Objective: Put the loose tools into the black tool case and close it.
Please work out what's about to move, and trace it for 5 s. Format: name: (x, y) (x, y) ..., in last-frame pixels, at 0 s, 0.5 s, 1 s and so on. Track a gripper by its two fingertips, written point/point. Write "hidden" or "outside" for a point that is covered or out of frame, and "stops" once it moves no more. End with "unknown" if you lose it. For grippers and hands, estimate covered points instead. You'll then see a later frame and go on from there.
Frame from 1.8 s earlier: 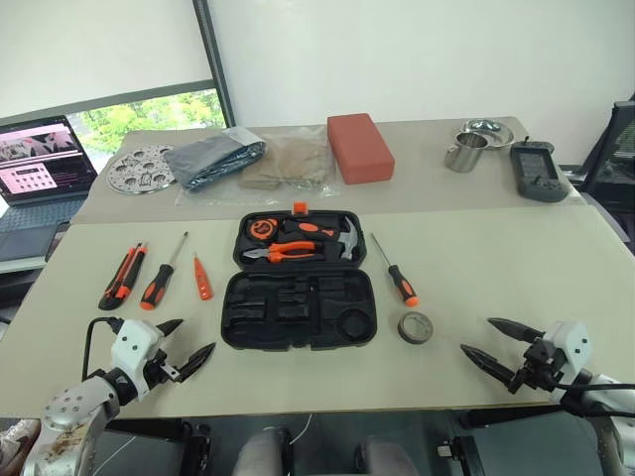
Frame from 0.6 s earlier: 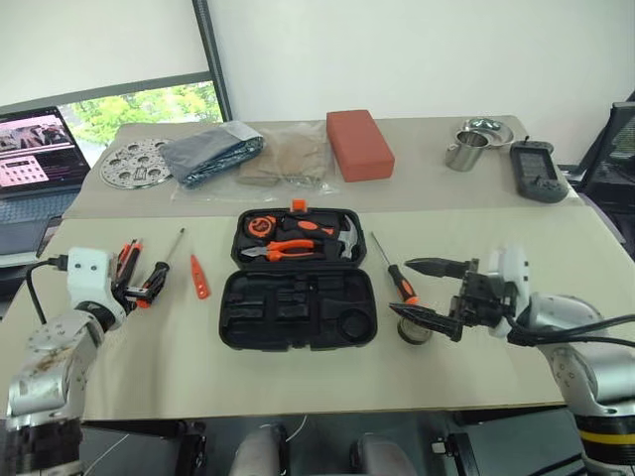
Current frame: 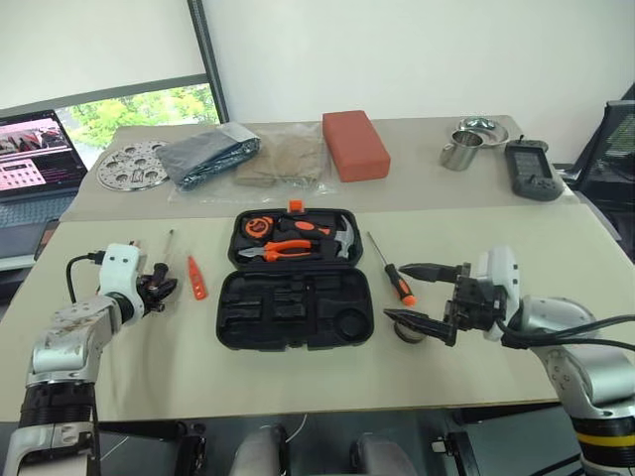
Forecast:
black and orange screwdriver: (161, 270) (167, 215) (287, 265) (289, 275) (289, 271) (288, 270) (286, 271) (281, 271) (274, 272) stops
black and orange screwdriver: (397, 275) (397, 275) (397, 275) (397, 275) (397, 275) (397, 275) (397, 275) (397, 275) (392, 275) (365, 277) (338, 279)
black tool case: (299, 282) (299, 282) (299, 282) (303, 279) (306, 273) (304, 273) (301, 273) (297, 272) (291, 273) stops
left gripper: (156, 272)/(178, 280) (159, 224)/(177, 227) (288, 260)/(292, 270) (278, 268)/(277, 285) (282, 267)/(281, 291) (299, 264)/(298, 278) (307, 264)/(307, 271) (303, 264)/(304, 271) (285, 264)/(288, 270) (256, 263)/(264, 282) (227, 262)/(240, 293)
right gripper: (398, 269)/(383, 310) (414, 259)/(396, 299) (449, 272)/(430, 306) (456, 277)/(434, 311) (456, 274)/(434, 309) (455, 275)/(433, 311) (453, 276)/(432, 311) (447, 269)/(424, 302) (427, 261)/(402, 287) (387, 266)/(370, 287) (346, 272)/(337, 287)

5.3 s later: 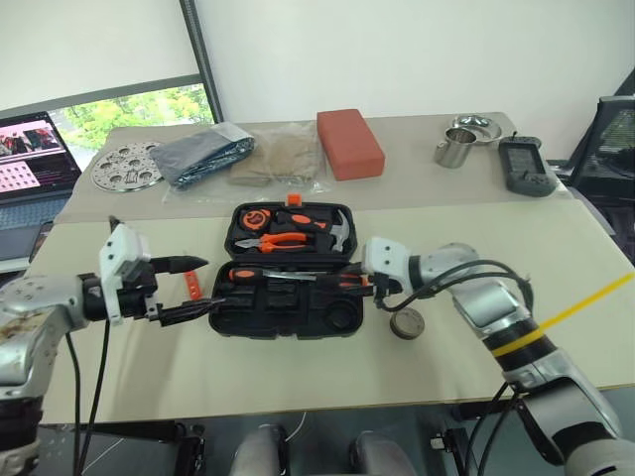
black and orange screwdriver: (270, 275) (266, 275) (262, 276) (259, 277) (258, 277) (256, 279) (255, 282) (257, 281) (259, 280) (266, 277) (266, 277)
black and orange screwdriver: (322, 280) (317, 283) (313, 286) stops
left gripper: (209, 262)/(225, 300) (198, 272)/(216, 312) (196, 274)/(213, 314) (198, 275)/(215, 316) (200, 274)/(217, 315) (201, 274)/(218, 314) (201, 273)/(218, 313) (190, 270)/(212, 306) (148, 257)/(186, 281) (143, 262)/(183, 275) (165, 271)/(192, 279)
right gripper: (321, 275)/(317, 287) (308, 270)/(306, 280) (298, 264)/(299, 271) (294, 279)/(295, 285) (293, 280)/(294, 286) (294, 277)/(296, 283) (293, 283)/(295, 289) (297, 274)/(297, 283) (319, 238)/(308, 265) (333, 237)/(322, 262) (343, 240)/(332, 266)

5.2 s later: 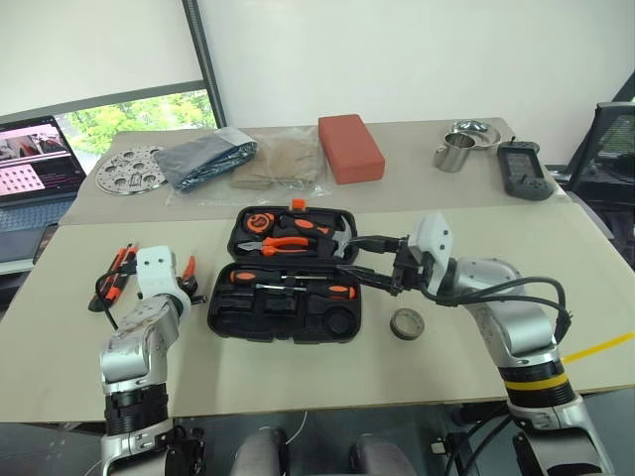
orange voltage tester pen: (188, 278) (211, 281) (246, 287) (252, 294) stops
left gripper: (174, 275)/(195, 281) (206, 277)/(215, 286) (244, 278)/(246, 293) (249, 283)/(246, 304) (249, 278)/(243, 310) (254, 259)/(252, 297) (264, 270)/(264, 289) (264, 286)/(263, 292) (253, 254)/(252, 259) (107, 248)/(129, 254) (106, 270)/(129, 273)
right gripper: (347, 241)/(336, 267) (363, 252)/(351, 285) (382, 266)/(370, 308) (386, 268)/(373, 311) (386, 266)/(372, 309) (385, 265)/(372, 309) (384, 265)/(370, 310) (385, 267)/(371, 312) (384, 265)/(371, 309) (373, 259)/(363, 304) (370, 255)/(360, 301)

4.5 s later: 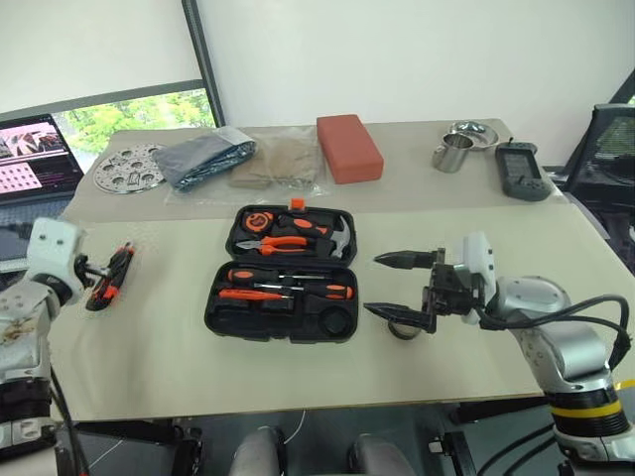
orange and black utility knife: (111, 278) (115, 275) (125, 271) (202, 273) (256, 300) (262, 310) (265, 319) stops
left gripper: (107, 248)/(129, 254) (106, 270)/(129, 273) (115, 277)/(138, 279) (187, 272)/(193, 289) (238, 288)/(232, 315) (248, 297)/(240, 322) (258, 293)/(251, 330) (286, 296)/(283, 310) (290, 306)/(288, 313) (291, 310)/(289, 317) (291, 280)/(286, 310)
right gripper: (373, 259)/(363, 304) (370, 255)/(360, 301) (370, 254)/(360, 299) (374, 253)/(364, 299) (378, 253)/(366, 299) (378, 254)/(366, 301) (378, 255)/(366, 301) (377, 256)/(366, 301) (378, 257)/(366, 302) (381, 261)/(369, 306) (394, 293)/(384, 334)

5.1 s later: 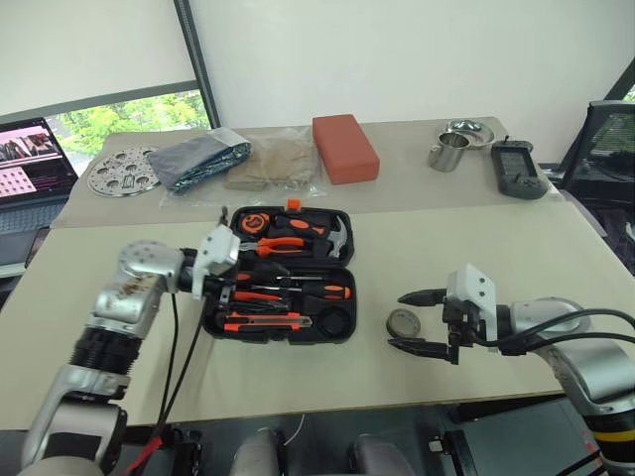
black and orange screwdriver: (266, 277) (266, 277) (266, 277) (266, 277) (266, 277) (266, 277) (266, 277) (264, 284) (264, 285) (265, 283) (270, 264)
black and orange screwdriver: (310, 290) (310, 290) (310, 290) (310, 290) (310, 290) (310, 290) (310, 290) (310, 292) (309, 292) (310, 288) (314, 269)
orange voltage tester pen: (251, 296) (251, 296) (251, 296) (251, 296) (251, 296) (251, 296) (251, 296) (249, 305) (248, 307) (250, 302) (257, 284)
orange and black utility knife: (264, 321) (264, 319) (264, 319) (264, 319) (264, 319) (264, 319) (264, 319) (268, 329) (267, 330) (269, 323) (276, 305)
roll of dark tape: (404, 323) (406, 326) (401, 322) (335, 309) (333, 319) (333, 320) (332, 320) (339, 322) (340, 321) (342, 312) (346, 295)
black tool case: (285, 276) (285, 276) (285, 276) (285, 276) (285, 276) (285, 276) (285, 276) (283, 279) (282, 279) (283, 273) (288, 246)
left gripper: (291, 273)/(285, 308) (294, 282)/(279, 331) (284, 295)/(274, 348) (253, 294)/(254, 346) (255, 292)/(257, 345) (229, 235)/(248, 258) (224, 228)/(229, 236) (226, 233)/(226, 240) (221, 236)/(221, 243) (217, 234)/(218, 241) (217, 210)/(219, 217)
right gripper: (397, 300)/(387, 341) (401, 333)/(397, 352) (396, 328)/(394, 334) (334, 316)/(332, 324) (334, 314)/(334, 344) (363, 238)/(345, 257) (346, 232)/(340, 240) (343, 237)/(342, 243) (342, 237)/(341, 243) (341, 233)/(341, 239) (351, 210)/(348, 216)

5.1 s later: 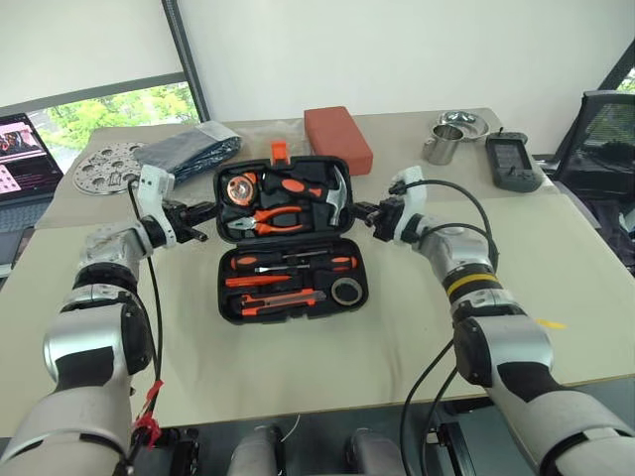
orange voltage tester pen: (259, 280) (252, 259) hidden hidden hidden hidden hidden hidden hidden hidden hidden
orange and black utility knife: (278, 301) (266, 268) hidden hidden hidden hidden hidden hidden hidden hidden hidden
roll of dark tape: (346, 292) (335, 272) hidden hidden hidden hidden hidden hidden hidden hidden hidden
black tool case: (289, 239) (282, 252) (275, 291) (281, 288) (297, 267) (307, 260) (314, 261) stops
left gripper: (217, 204)/(219, 211) (214, 233)/(217, 240) (169, 254)/(166, 290) (178, 268)/(200, 285) (226, 288)/(232, 296) (262, 274)/(264, 280) (289, 237)/(291, 243) (316, 247)/(317, 252) (323, 248)/(325, 252) (327, 253)/(328, 257) (329, 254)/(330, 258)
right gripper: (353, 204)/(350, 210) (359, 244)/(357, 250) (402, 260)/(397, 285) (377, 286)/(367, 301) (371, 256)/(369, 263) (367, 259)/(362, 268) (361, 292)/(347, 303) (342, 293)/(317, 305) (332, 293)/(324, 298) stops

